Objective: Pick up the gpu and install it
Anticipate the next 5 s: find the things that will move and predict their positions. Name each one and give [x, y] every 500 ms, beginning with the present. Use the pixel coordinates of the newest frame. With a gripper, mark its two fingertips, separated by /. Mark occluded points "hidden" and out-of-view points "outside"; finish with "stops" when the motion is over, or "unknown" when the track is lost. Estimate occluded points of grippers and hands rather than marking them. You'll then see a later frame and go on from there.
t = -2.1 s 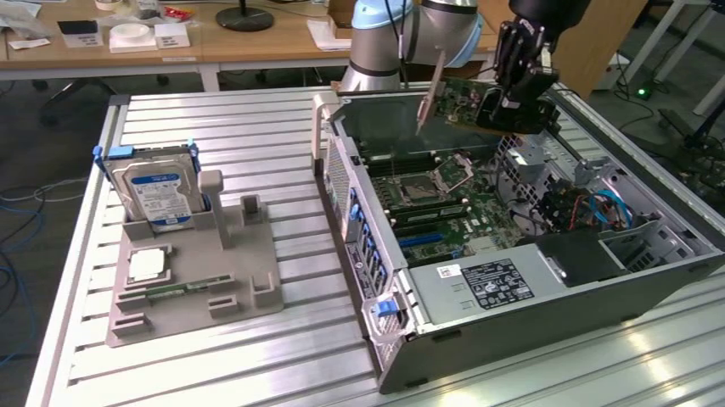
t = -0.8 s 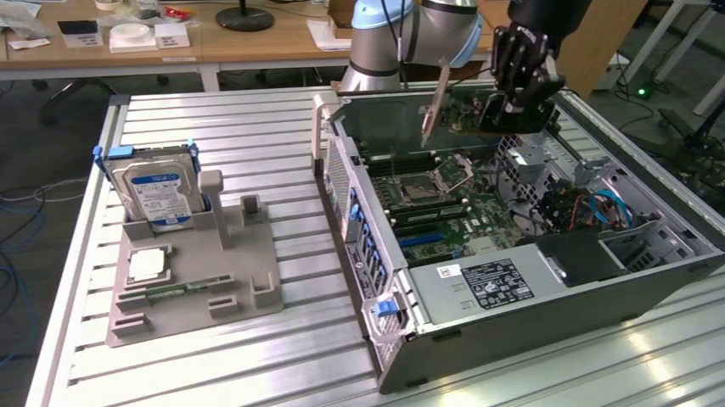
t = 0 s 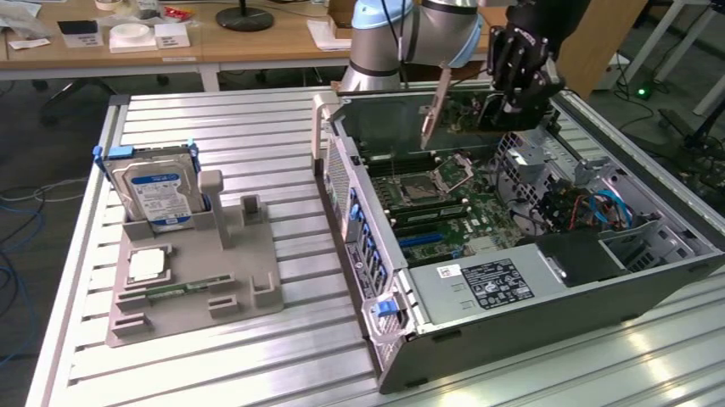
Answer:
graphics card with metal bracket: [486, 111] [485, 111] [484, 111] [484, 111] [484, 111] [482, 112] [479, 115] [478, 119] [477, 121] [475, 124] [473, 130]
gripper: [492, 116]/[498, 125] [490, 115]/[496, 124] [490, 116]/[496, 125] [490, 116]/[496, 125] [490, 116]/[496, 125] [488, 116]/[493, 125] [483, 120]/[490, 129] [482, 123]/[488, 132] [481, 124]/[487, 134] [480, 129]/[486, 138] [479, 134]/[484, 144]

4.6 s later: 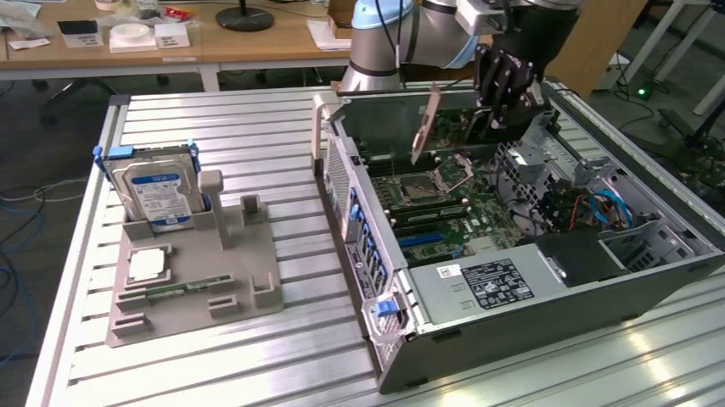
graphics card with metal bracket: [475, 125] [473, 131] [469, 136] [464, 141] [460, 146] [459, 152] [455, 159] [453, 166] [449, 174] [446, 181] [442, 187]
gripper: [479, 130]/[485, 139] [478, 135]/[484, 145] [476, 140]/[482, 149] [469, 145]/[475, 154] [466, 148]/[471, 158] [465, 155]/[471, 164] [459, 161]/[464, 170] [459, 169]/[465, 179] [452, 175]/[457, 184] [453, 182]/[458, 192] [448, 188]/[453, 198]

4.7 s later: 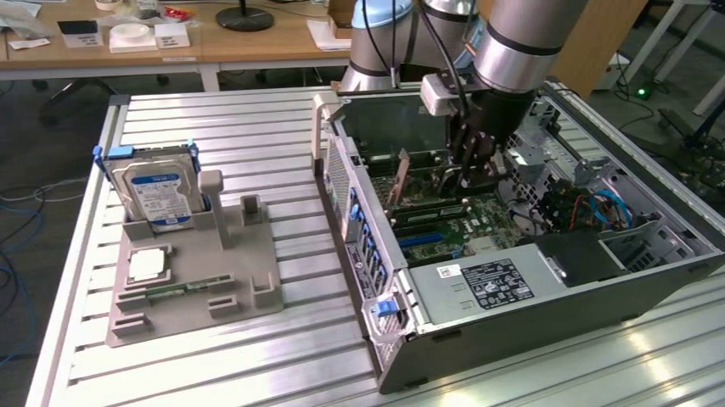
graphics card with metal bracket: [444, 184] [441, 190] [438, 195] [436, 200] [433, 204] [430, 209] [427, 213] [425, 215] stops
gripper: [452, 185]/[457, 195] [447, 190]/[452, 199] [442, 195]/[447, 204] [441, 201]/[446, 211] [438, 205]/[443, 215] [435, 210]/[440, 219] [432, 213]/[437, 223] [429, 216]/[434, 226] stops

